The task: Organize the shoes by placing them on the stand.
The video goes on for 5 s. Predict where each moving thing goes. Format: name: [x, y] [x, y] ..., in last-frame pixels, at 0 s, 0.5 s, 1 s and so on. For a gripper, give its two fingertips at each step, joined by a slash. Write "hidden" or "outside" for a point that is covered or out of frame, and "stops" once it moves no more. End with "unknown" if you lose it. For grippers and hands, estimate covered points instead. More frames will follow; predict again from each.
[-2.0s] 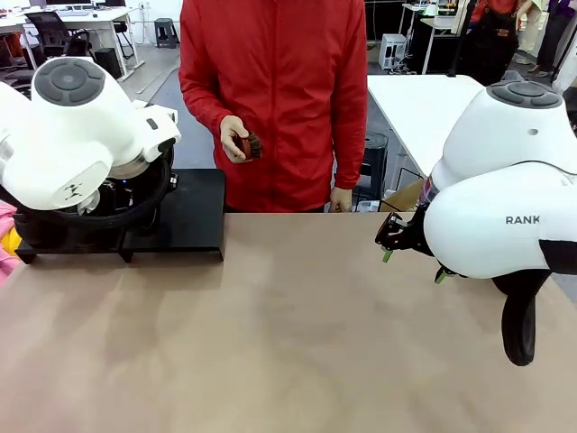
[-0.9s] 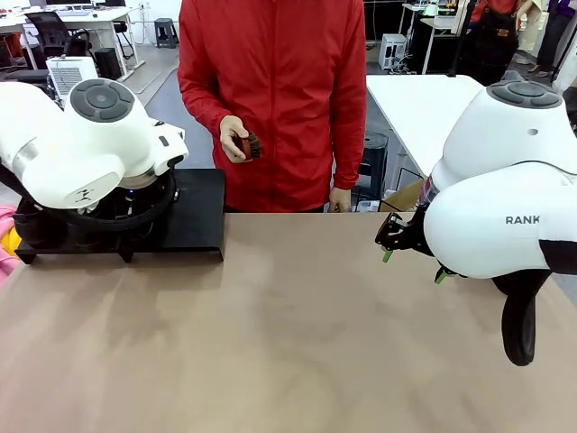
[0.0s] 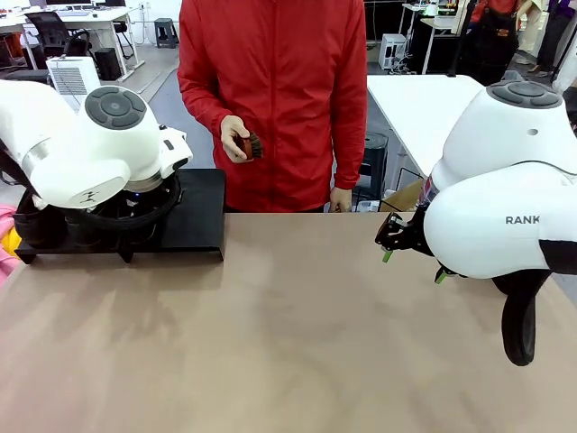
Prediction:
robot's left gripper: [158, 207]/[153, 206] [166, 202]/[145, 198] [169, 197]/[147, 194] [168, 201]/[147, 198] [171, 169]/[149, 166] [186, 140]/[160, 139] [227, 208]/[202, 211] [191, 212]/[166, 218] [203, 215]/[177, 220] stops
robot's right gripper: [435, 279]/[388, 258] [435, 279]/[388, 258] [435, 279]/[388, 258] [435, 279]/[388, 258] [435, 279]/[388, 258] [435, 279]/[388, 258] [435, 279]/[388, 258] [471, 257]/[423, 240] [499, 236]/[457, 232] [502, 229]/[463, 230] [508, 240]/[470, 243]

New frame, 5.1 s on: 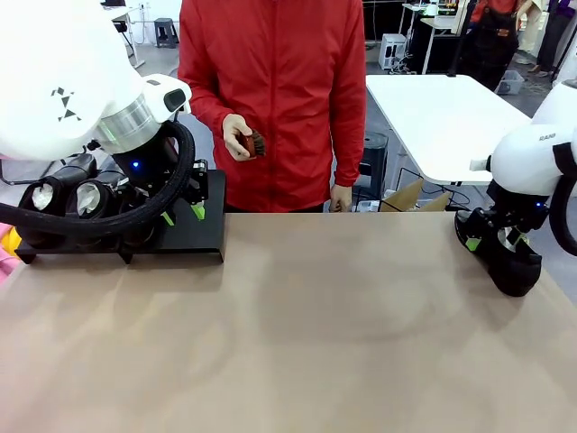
black leather shoe: [499, 253] [499, 253] [499, 253] [499, 253] [490, 241] [476, 223] [463, 204] [433, 220] [393, 259] [352, 298] [342, 307]
robot's right gripper: [509, 242]/[471, 245] [511, 252]/[473, 256] [503, 263]/[472, 265] [500, 262]/[487, 262] [494, 261]/[492, 261] [497, 253]/[495, 252] [471, 208]/[469, 207] [382, 220]/[379, 220] [341, 292]/[338, 292] [333, 315]/[331, 315] [343, 315]/[321, 314]

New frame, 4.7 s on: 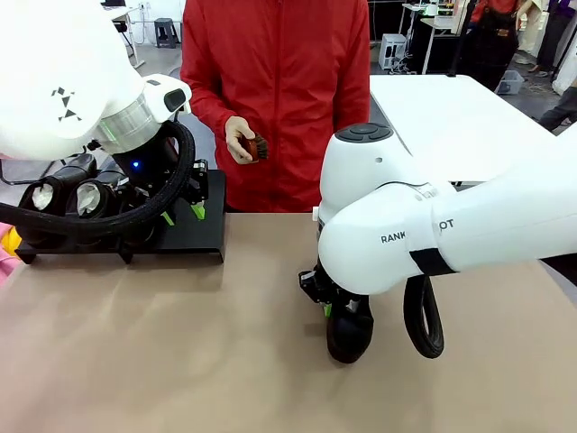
robot's left gripper: [202, 215]/[176, 219] [202, 215]/[176, 219] [202, 215]/[176, 219] [202, 215]/[176, 219] [202, 215]/[176, 219] [222, 217]/[195, 223] [291, 268]/[264, 280] [319, 290]/[293, 299] [344, 302]/[318, 308] [343, 315]/[318, 319] [342, 324]/[319, 327]
robot's right gripper: [336, 312]/[329, 312] [346, 312]/[316, 309] [362, 287]/[315, 277] [357, 296]/[310, 286] [357, 296]/[310, 286] [405, 254]/[358, 238] [457, 249]/[409, 229] [444, 248]/[396, 228] stops

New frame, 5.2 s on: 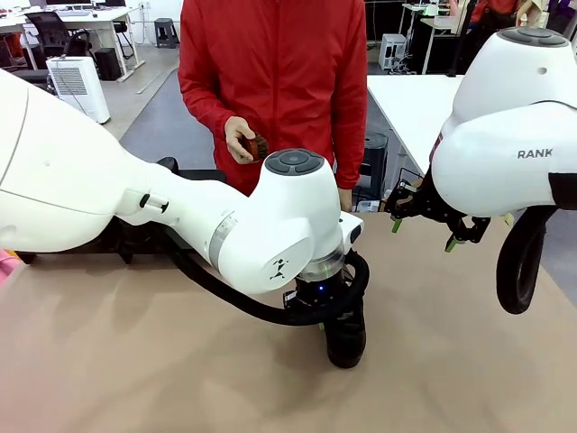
black leather shoe: [340, 309] [339, 307] [307, 266] [219, 208] [195, 196] [193, 196] [192, 197] stops
robot's left gripper: [338, 323]/[323, 325] [326, 323]/[324, 324] [306, 285]/[304, 285] [198, 220]/[196, 221] [175, 209]/[173, 209] [177, 208]/[176, 208] [175, 210]/[173, 211] [172, 214]/[171, 214] [172, 214]/[167, 215] [181, 210]/[156, 213] [184, 198]/[158, 202]

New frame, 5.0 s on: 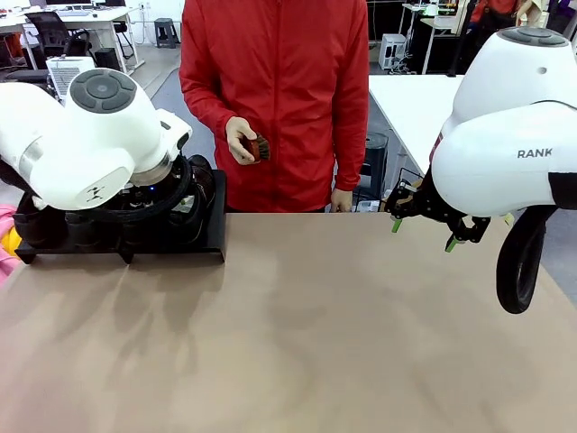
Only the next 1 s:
robot's left gripper: [184, 198]/[158, 202] [184, 163]/[155, 168] [184, 173]/[156, 177]

